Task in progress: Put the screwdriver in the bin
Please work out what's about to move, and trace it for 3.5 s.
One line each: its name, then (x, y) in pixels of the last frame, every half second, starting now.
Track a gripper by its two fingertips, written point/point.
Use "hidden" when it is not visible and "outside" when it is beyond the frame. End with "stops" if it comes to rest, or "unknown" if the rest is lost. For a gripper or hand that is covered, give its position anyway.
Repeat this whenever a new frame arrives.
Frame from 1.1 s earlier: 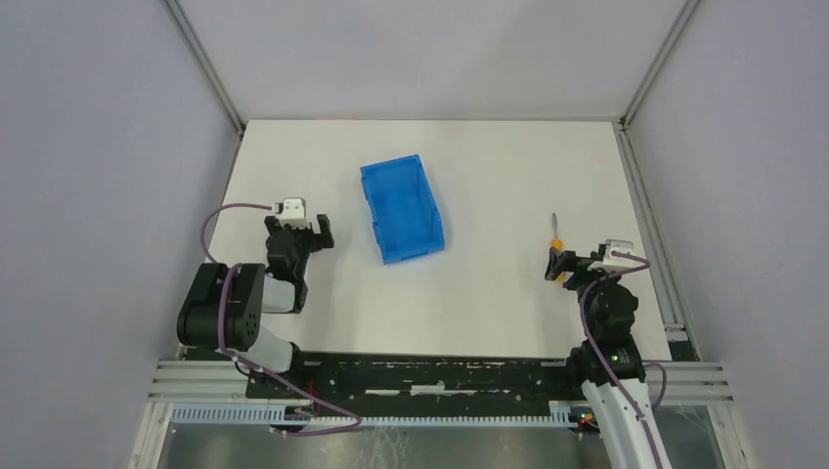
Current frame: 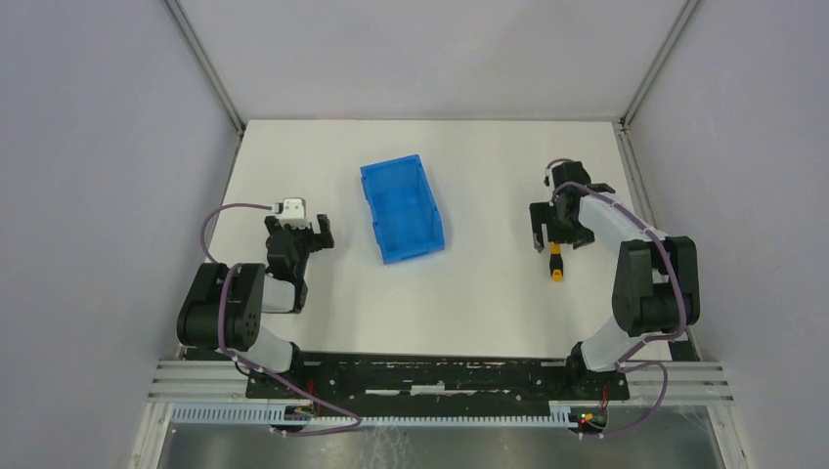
orange and black screwdriver: (556, 247) (557, 228) (542, 150) (385, 182) (397, 211) (403, 219) stops
right gripper: (539, 249)/(578, 246) (553, 235)/(562, 234) (539, 158)/(549, 157) (387, 196)/(396, 191) (398, 222)/(407, 217) (396, 214)/(418, 207) (432, 221)/(470, 211) (505, 263)/(561, 249)

